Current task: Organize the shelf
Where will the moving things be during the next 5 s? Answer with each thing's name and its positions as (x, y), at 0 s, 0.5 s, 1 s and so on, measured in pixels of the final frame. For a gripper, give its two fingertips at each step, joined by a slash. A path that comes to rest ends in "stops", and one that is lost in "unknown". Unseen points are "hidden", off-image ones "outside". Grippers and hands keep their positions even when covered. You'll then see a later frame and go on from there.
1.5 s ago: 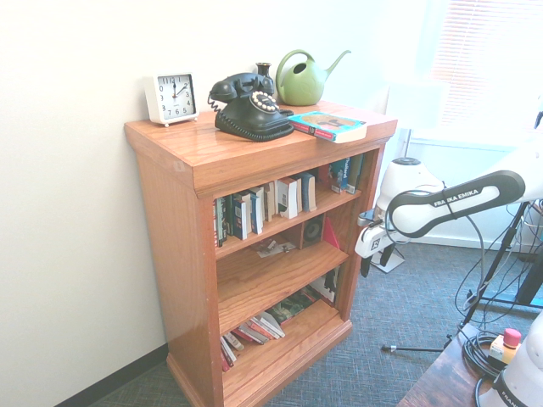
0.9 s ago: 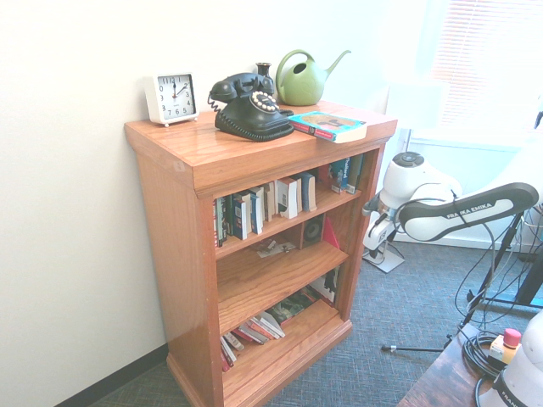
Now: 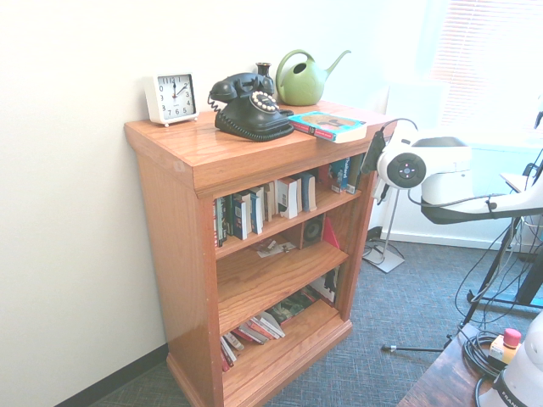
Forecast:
teal and red paperback book: (327, 126) (327, 126) (327, 126) (327, 126) (327, 126) (327, 126) (327, 126) (326, 125) (366, 115) (403, 126) (401, 162)
robot gripper: (378, 203)/(383, 181) (364, 192)/(369, 166) (350, 180)/(356, 151) (343, 163)/(348, 134) (338, 150)/(343, 121) (338, 149)/(343, 121) (339, 139)/(341, 128) (338, 137)/(339, 126) (373, 126)/(378, 117) (410, 138)/(416, 131) (410, 173)/(416, 165)

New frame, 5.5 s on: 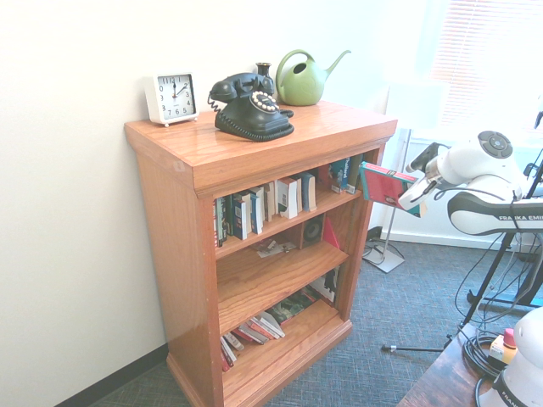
teal and red paperback book: (393, 188) (373, 194) (355, 190) (343, 191) (339, 192) (336, 194) (331, 193) (323, 191) (319, 189) stops
robot gripper: (399, 200)/(406, 193) (379, 205)/(386, 198) (361, 201)/(368, 195) (348, 200)/(355, 194) (344, 201)/(350, 195) (339, 203)/(346, 197) (334, 203)/(341, 198) (324, 201)/(331, 195) (320, 197)/(326, 192) (317, 195)/(326, 190) (316, 197)/(333, 189)

